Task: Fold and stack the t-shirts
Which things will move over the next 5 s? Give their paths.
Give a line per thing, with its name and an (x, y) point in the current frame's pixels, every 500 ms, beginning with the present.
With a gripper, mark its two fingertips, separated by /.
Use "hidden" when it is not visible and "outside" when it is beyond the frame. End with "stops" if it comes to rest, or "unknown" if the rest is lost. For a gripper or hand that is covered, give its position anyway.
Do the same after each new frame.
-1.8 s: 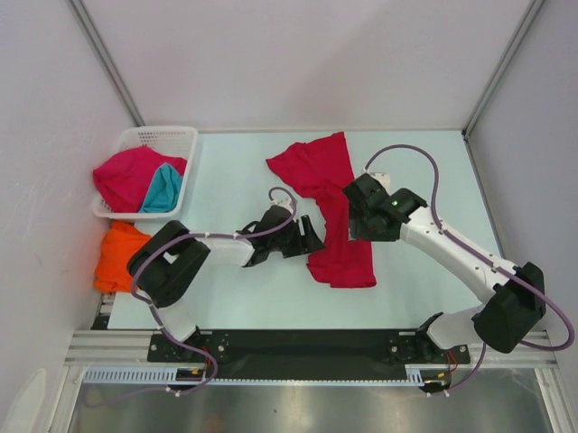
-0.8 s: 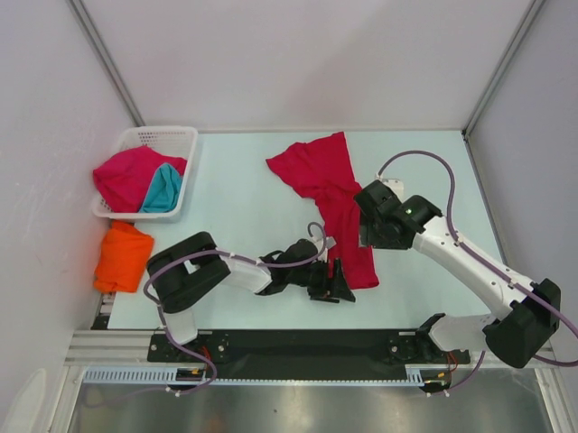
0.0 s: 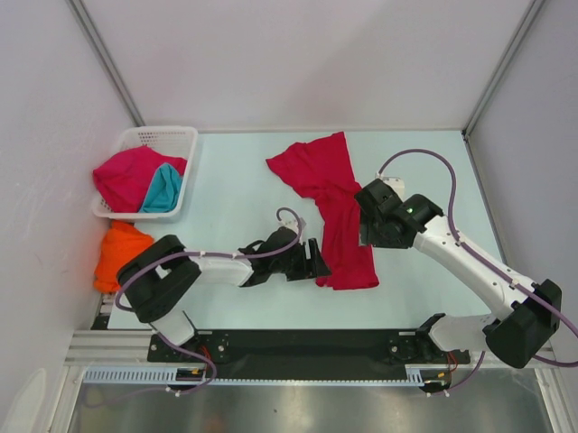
robot's left gripper: (310, 276)/(328, 274) (325, 264)/(342, 262) (332, 285)/(348, 284) (338, 289)/(342, 289) (341, 291)/(341, 291) (315, 287)/(315, 286) (318, 287)/(329, 285) (323, 287)/(337, 284) (328, 289)/(338, 286) (336, 298)/(338, 298) (335, 299)/(335, 299)
robot's right gripper: (368, 241)/(391, 242) (370, 240)/(393, 241) (372, 248)/(395, 249) (374, 249)/(397, 251) (373, 253)/(396, 256) (369, 279)/(393, 282) (353, 284)/(375, 288) (345, 281)/(366, 284) (347, 279)/(364, 282) (354, 279)/(355, 279) (356, 278)/(356, 278)

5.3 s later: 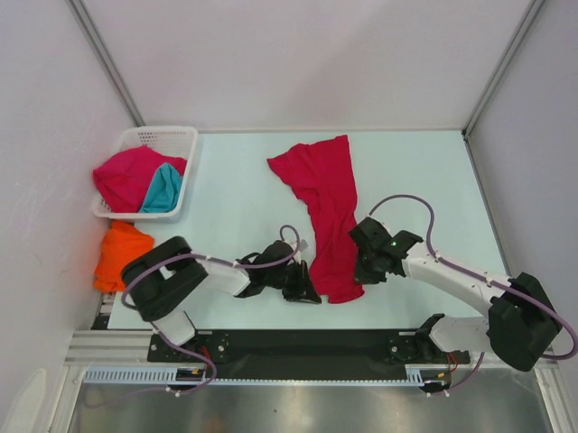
robot's left gripper: (320, 300)/(320, 300) (304, 288)/(305, 288) (295, 309)/(307, 307) (284, 300)/(306, 295) (273, 297)/(296, 291) (283, 282)/(305, 280) (298, 281)/(319, 282) (306, 287)/(328, 290) (311, 289)/(333, 292) (308, 286)/(329, 291) (275, 270)/(302, 270)
robot's right gripper: (358, 281)/(358, 281) (341, 291)/(341, 291) (329, 286)/(329, 286) (319, 256)/(319, 256) (321, 255)/(321, 255) (324, 257)/(324, 257) (319, 260)/(319, 260) (318, 251)/(318, 251) (317, 255)/(317, 255) (318, 255)/(318, 255) (306, 269)/(306, 269)

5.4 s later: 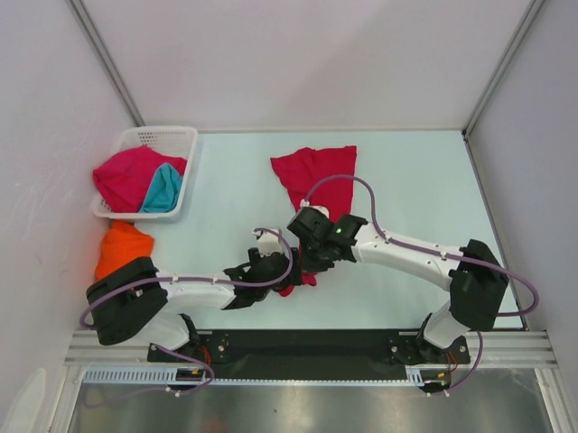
red t-shirt: (317, 210) (317, 210) (317, 210) (313, 208) (314, 203) stops
robot's left gripper: (274, 267)/(301, 267) (288, 271)/(288, 271) (291, 270)/(291, 270) (289, 254)/(289, 254) (290, 240)/(290, 240) (303, 218)/(303, 218) (282, 206)/(310, 205) (272, 220)/(301, 217) (274, 242)/(301, 240) (285, 241)/(299, 240) (295, 241)/(295, 240)
robot's right gripper: (305, 271)/(305, 271) (302, 265)/(302, 265) (303, 269)/(303, 269) (306, 270)/(306, 270) (322, 243)/(322, 243) (334, 220)/(334, 220) (329, 206)/(344, 207) (331, 196)/(348, 197) (325, 240)/(342, 239) (319, 248)/(335, 248) (321, 253)/(327, 253)

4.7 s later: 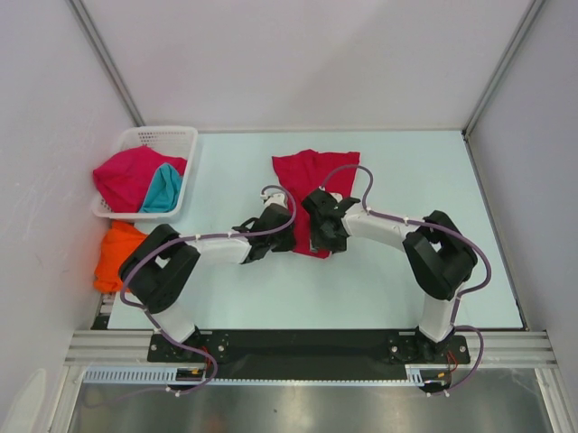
red t-shirt: (314, 198) (314, 199) (311, 209) (303, 222) (306, 224) (307, 217) stops
robot's left gripper: (290, 241)/(295, 240) (294, 243)/(294, 243) (287, 246)/(287, 246) (284, 229)/(284, 229) (289, 209)/(289, 209) (289, 187)/(292, 187) (273, 190)/(300, 185) (280, 194)/(306, 190) (314, 213)/(335, 209) (307, 216)/(330, 211) (264, 199)/(285, 190)
robot's right gripper: (316, 251)/(332, 251) (324, 255)/(324, 255) (328, 255)/(328, 255) (326, 240)/(326, 240) (329, 215)/(329, 215) (330, 186)/(330, 186) (330, 182)/(349, 183) (337, 198)/(356, 199) (348, 217)/(369, 220) (353, 221)/(374, 224) (350, 234)/(372, 236)

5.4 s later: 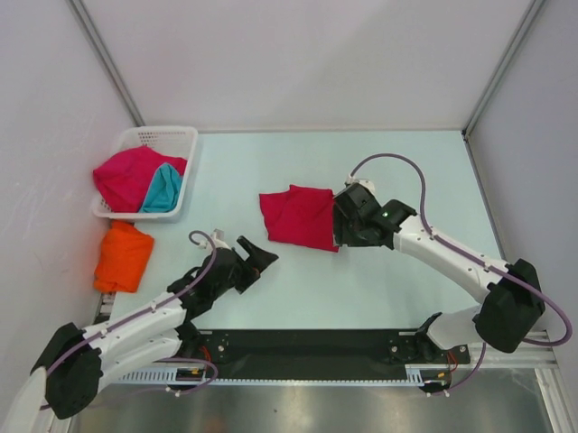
red t-shirt: (307, 217) (307, 217) (307, 217) (307, 217) (307, 217) (304, 213) (288, 205) (237, 217) (186, 228) (150, 203) (134, 197)
robot's left gripper: (259, 273)/(275, 255) (286, 254)/(299, 230) (313, 245)/(323, 218) (303, 263)/(314, 237) (314, 253)/(321, 226) (314, 238)/(317, 212) (289, 217)/(289, 217) (217, 177)/(217, 177) (162, 219)/(162, 219) (127, 177)/(127, 177) (129, 206)/(129, 206)
robot's right gripper: (338, 240)/(360, 240) (344, 230)/(366, 230) (355, 217)/(379, 218) (357, 222)/(380, 223) (359, 220)/(382, 221) (365, 215)/(388, 218) (368, 213)/(390, 215) (363, 212)/(385, 214) (338, 224)/(360, 223) (322, 209)/(344, 208) (317, 209)/(340, 207)

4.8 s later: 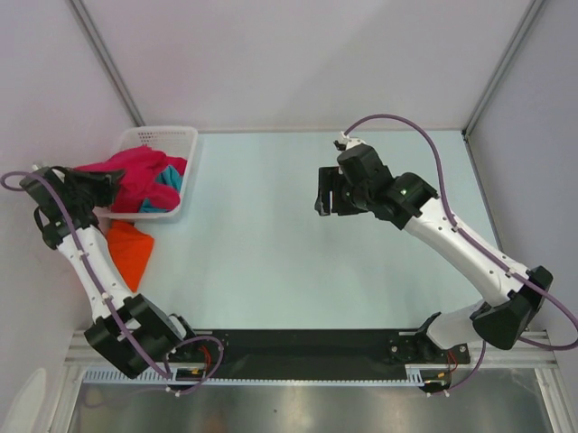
red t-shirt: (134, 179) (135, 220) (141, 231) (146, 244) (146, 252) (144, 254) (142, 256) (142, 255) (142, 256) (140, 274) (140, 274)
robot's left gripper: (122, 172)/(122, 172) (121, 229)/(121, 229) (127, 234)/(127, 234) (134, 243)/(134, 243) (125, 254)/(125, 254) (120, 267)/(118, 263) (113, 261)/(105, 234) (118, 245)/(108, 219) (109, 251)/(97, 223) (107, 237)/(95, 210) (130, 250)/(118, 225)
robot's right gripper: (317, 206)/(340, 203) (322, 221)/(344, 219) (324, 220)/(346, 218) (329, 226)/(351, 223) (332, 226)/(354, 223) (334, 223)/(355, 221) stops

